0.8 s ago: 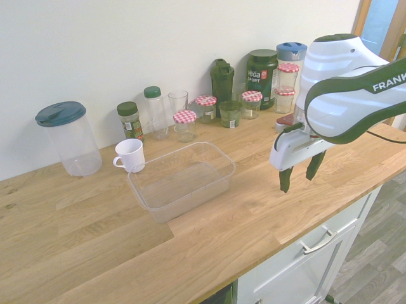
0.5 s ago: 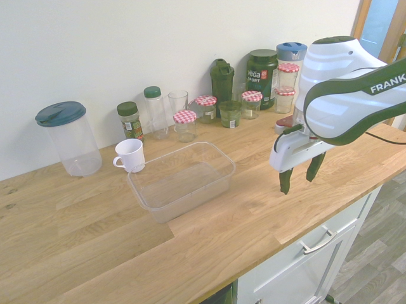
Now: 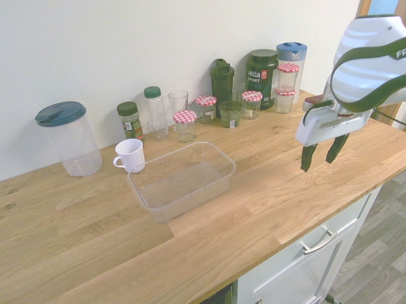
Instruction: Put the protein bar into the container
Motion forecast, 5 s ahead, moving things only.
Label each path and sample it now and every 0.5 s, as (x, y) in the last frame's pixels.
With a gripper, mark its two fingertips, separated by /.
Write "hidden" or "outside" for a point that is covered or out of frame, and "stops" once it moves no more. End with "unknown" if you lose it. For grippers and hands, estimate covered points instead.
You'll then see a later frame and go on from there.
robot gripper: (304, 171)/(329, 163) (331, 129)/(352, 125) (333, 121)/(354, 117) (332, 122)/(351, 118) (329, 124)/(348, 120) (325, 126)/(344, 122) (326, 128)/(344, 123) (323, 127)/(341, 122) (320, 125)/(337, 122) (320, 125)/(335, 122) (321, 125)/(333, 122)

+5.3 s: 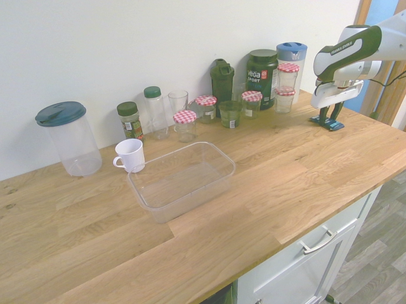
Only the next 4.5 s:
blue protein bar: (327, 123) (323, 112) (307, 112) (284, 122) (262, 138) (244, 147) (226, 149) (207, 152) (197, 159) (195, 162)
robot gripper: (322, 125)/(332, 122) (319, 114)/(329, 111) (302, 115)/(313, 110) (279, 127)/(291, 119) (257, 143)/(269, 133) (238, 152)/(251, 142) (220, 154)/(233, 144) (202, 157)/(214, 147) (192, 163)/(204, 154) (190, 167)/(201, 157)

